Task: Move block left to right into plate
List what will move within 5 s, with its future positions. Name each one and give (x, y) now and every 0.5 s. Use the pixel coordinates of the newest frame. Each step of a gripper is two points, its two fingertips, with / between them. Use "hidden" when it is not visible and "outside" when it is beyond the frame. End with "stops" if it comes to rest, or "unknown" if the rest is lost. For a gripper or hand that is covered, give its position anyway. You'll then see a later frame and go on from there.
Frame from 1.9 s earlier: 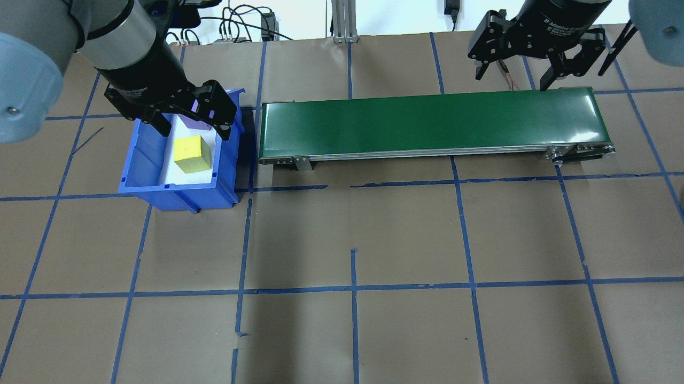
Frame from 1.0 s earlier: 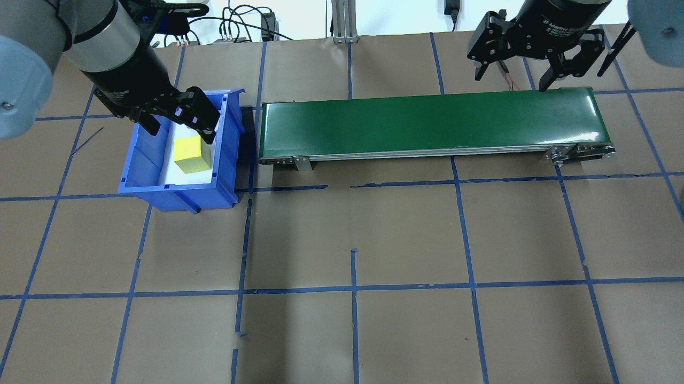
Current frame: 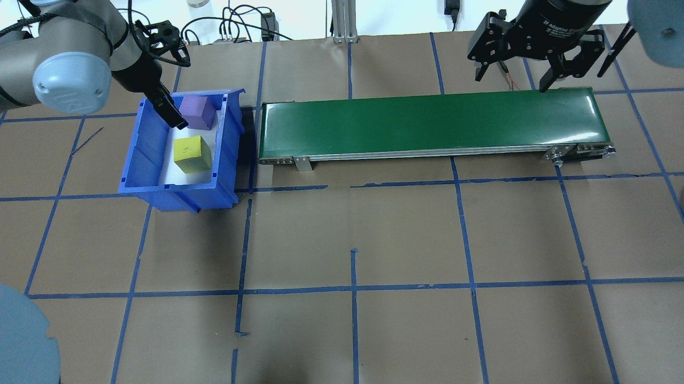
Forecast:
purple block: (198, 112) (198, 112) (198, 112) (198, 112) (198, 112) (199, 115) (198, 113) (194, 94) (242, 95) (275, 111) (291, 116)
robot's left gripper: (166, 96)/(183, 126) (187, 88)/(181, 122) (195, 83)/(182, 114) (198, 89)/(185, 117) (200, 100)/(188, 124) (202, 107)/(190, 130) (201, 109)/(192, 127) (195, 88)/(190, 109) (239, 83)/(235, 105) (282, 100)/(273, 130) (275, 98)/(267, 129)

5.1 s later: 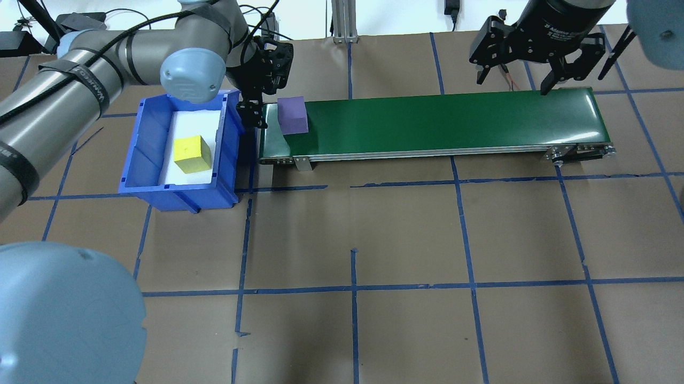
purple block: (293, 115) (307, 114) (322, 114) (335, 113) (351, 113) (366, 112) (379, 112) (393, 111) (407, 111) (421, 111) (438, 109)
yellow block: (192, 155) (192, 155) (192, 155) (193, 156) (196, 160) (197, 160) (193, 148) (193, 120) (220, 96) (273, 105) (285, 124)
robot's left gripper: (270, 94)/(262, 126) (196, 85)/(192, 117) (176, 105)/(173, 135) (194, 143)/(192, 171) (199, 156)/(198, 183) (202, 164)/(201, 179) (198, 153)/(198, 167) (185, 122)/(186, 139) (226, 85)/(225, 107) (278, 99)/(275, 122) (288, 112)/(284, 138)
robot's right gripper: (482, 79)/(541, 89) (482, 79)/(541, 89) (482, 79)/(541, 89) (480, 80)/(539, 90) (465, 86)/(520, 97) (439, 90)/(485, 98) (416, 93)/(454, 103) (408, 92)/(445, 103) (406, 97)/(442, 109) (407, 109)/(441, 119) (429, 120)/(440, 122)

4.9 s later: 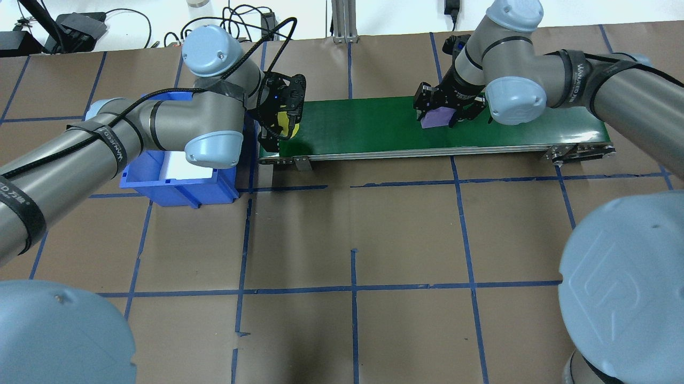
purple block: (436, 111) (469, 93) (574, 96) (675, 141) hidden hidden hidden hidden hidden hidden hidden
yellow block: (284, 124) (289, 126) (299, 124) (313, 123) (327, 122) (341, 122) (355, 121) (369, 120) (384, 119) (398, 119) (413, 118)
robot's left gripper: (288, 112)/(284, 136) (288, 106)/(283, 142) (287, 102)/(282, 139) (263, 93)/(269, 131) (201, 93)/(238, 123) (176, 119)/(230, 122) (176, 125)/(231, 124) (174, 121)/(229, 117) (158, 122)/(215, 116) stops
robot's right gripper: (428, 121)/(438, 124) (451, 101)/(463, 102) (568, 110)/(581, 108) outside outside outside outside outside (664, 137)/outside (577, 102)/(626, 96) (512, 84)/(560, 84)

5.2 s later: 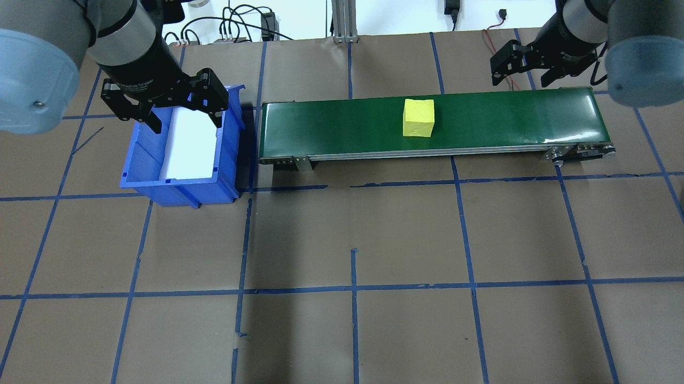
yellow block: (419, 117) (434, 117) (448, 116) (462, 116) (475, 116) (501, 113) (567, 118) (667, 150) hidden hidden hidden
robot's left gripper: (161, 129)/(217, 124) (168, 138)/(223, 132) (173, 139)/(227, 132) (179, 139)/(233, 131) (180, 134)/(234, 126) (176, 135)/(230, 127) (177, 136)/(231, 127) (181, 138)/(233, 129) stops
robot's right gripper: (496, 82)/(540, 84) (471, 89)/(509, 96) (461, 97)/(496, 105) (457, 105)/(490, 112) (461, 115)/(478, 119) (487, 114)/(501, 115) (539, 121)/(555, 119) (664, 151)/(682, 149) outside outside outside

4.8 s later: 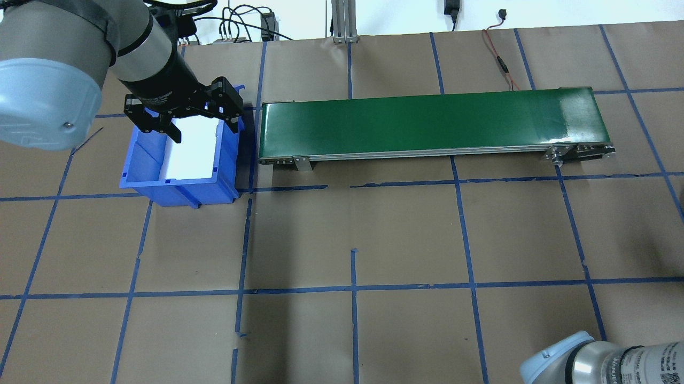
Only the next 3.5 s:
robot's right gripper: outside outside outside (664, 176)/outside (567, 134)/(619, 123) (509, 110)/(568, 103) (465, 104)/(524, 101) (461, 111)/(518, 107)

